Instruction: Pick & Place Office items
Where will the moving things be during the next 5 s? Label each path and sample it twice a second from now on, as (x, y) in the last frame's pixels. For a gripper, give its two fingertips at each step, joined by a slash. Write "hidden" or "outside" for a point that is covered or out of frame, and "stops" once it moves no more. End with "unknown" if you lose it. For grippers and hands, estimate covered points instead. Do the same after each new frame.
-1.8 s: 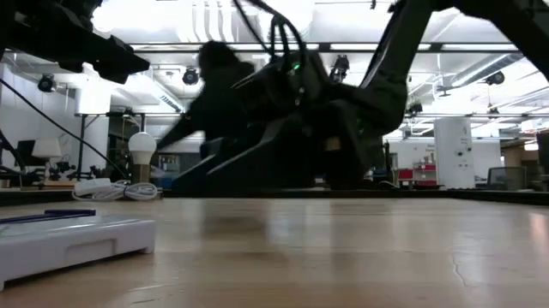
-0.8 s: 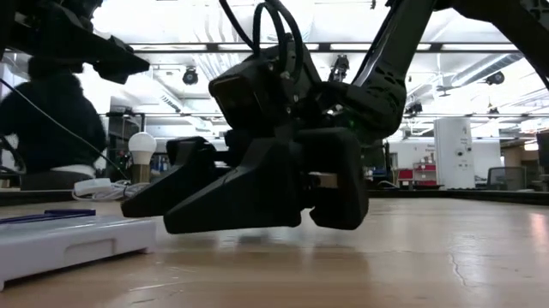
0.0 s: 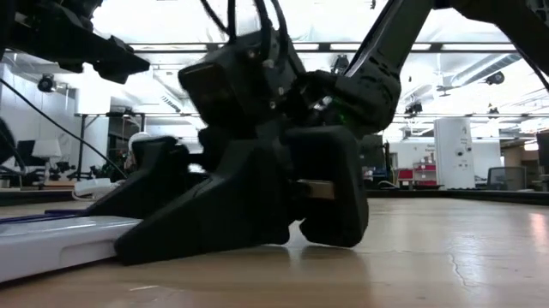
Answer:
white plastic case: (62, 245) (60, 245) (58, 244) (80, 207) (148, 156) (229, 101) (309, 75) (405, 86) (531, 82) hidden hidden
robot's right gripper: (117, 245)/(71, 227) (102, 252)/(57, 239) (97, 250)/(65, 241) (115, 217)/(88, 218) (207, 69)/(171, 89) (283, 42)/(266, 74) (302, 76)/(306, 102) (404, 73)/(421, 87) outside outside outside

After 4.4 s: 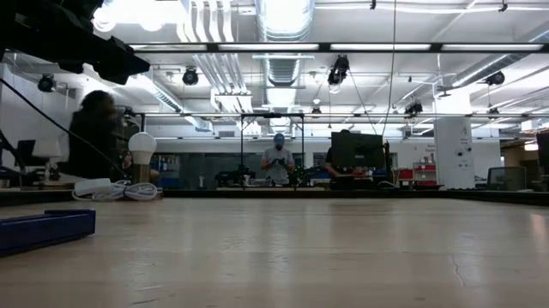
robot's right gripper: outside outside outside outside outside outside outside outside (179, 50)/(189, 62) (244, 59)/(249, 63) (297, 48)/(296, 53)

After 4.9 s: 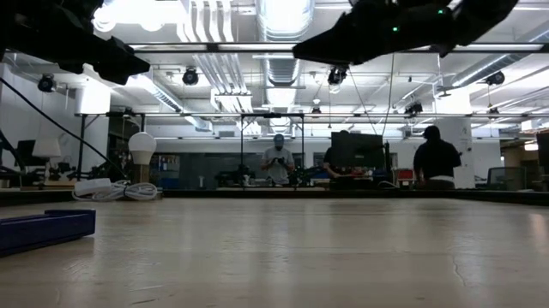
robot's left gripper: (150, 67)/(125, 56) (150, 67)/(125, 56) (150, 67)/(125, 56) (147, 61)/(119, 48) (160, 79)/(124, 69) (173, 117)/(135, 106) (116, 69)/(29, 47) (162, 132)/(112, 141) (157, 125)/(102, 133) (137, 111)/(71, 116) (132, 101)/(64, 109)

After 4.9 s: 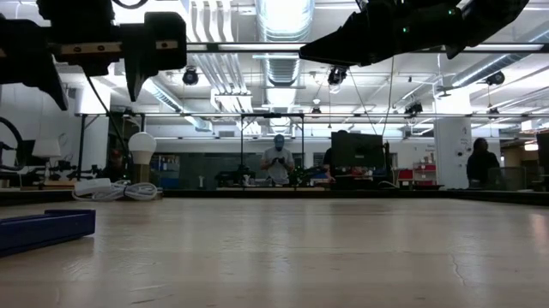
dark blue plastic case: (45, 230) (45, 230) (45, 230) (45, 230) (45, 230) (45, 230) (74, 218) (123, 199) (172, 180) (208, 171) (244, 161)
robot's left gripper: (130, 98)/(62, 106) (115, 124)/(41, 128) (109, 166)/(27, 159) (84, 179)/outside (89, 198)/outside (82, 225)/outside (88, 231)/(6, 236) (103, 227)/(42, 232) (199, 177)/(150, 189) (233, 164)/(191, 178) (277, 148)/(255, 161)

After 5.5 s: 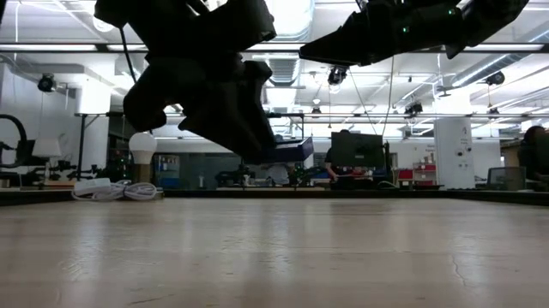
dark blue plastic case: (280, 152) (276, 105) (278, 84) (281, 70) (284, 61) (285, 58) (291, 43) (295, 38) stops
robot's left gripper: (275, 147)/(263, 157) (272, 106)/(272, 114) (254, 80)/(255, 83) (259, 76)/(260, 78) (274, 68)/(276, 67) (278, 64)/(281, 63) (284, 49)/(287, 45) (289, 48)/(291, 43) stops
robot's right gripper: (299, 52)/(297, 56) (299, 52)/(297, 56) (298, 51)/(297, 56) (297, 46)/(296, 53) (294, 32)/(294, 45) (296, 31)/(293, 44) (297, 35)/(294, 47) (298, 32)/(293, 43) stops

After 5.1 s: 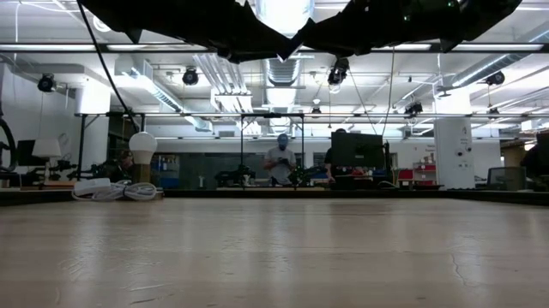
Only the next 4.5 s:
dark blue plastic case: (297, 39) (297, 39) (297, 39) (320, 50) (342, 60) (474, 45) (513, 33) hidden hidden hidden
robot's left gripper: (291, 50)/(293, 46) (290, 51)/(294, 42) (290, 52)/(295, 41) (270, 80)/(270, 74) (254, 93)/(250, 88) (253, 93)/(248, 90) (260, 82)/(254, 82) (268, 66)/(263, 67) stops
robot's right gripper: (297, 35)/(294, 40) (297, 35)/(294, 40) (297, 35)/(294, 40) (298, 38)/(295, 44) (342, 43)/(334, 62) (464, 4)/(466, 46) outside outside outside outside

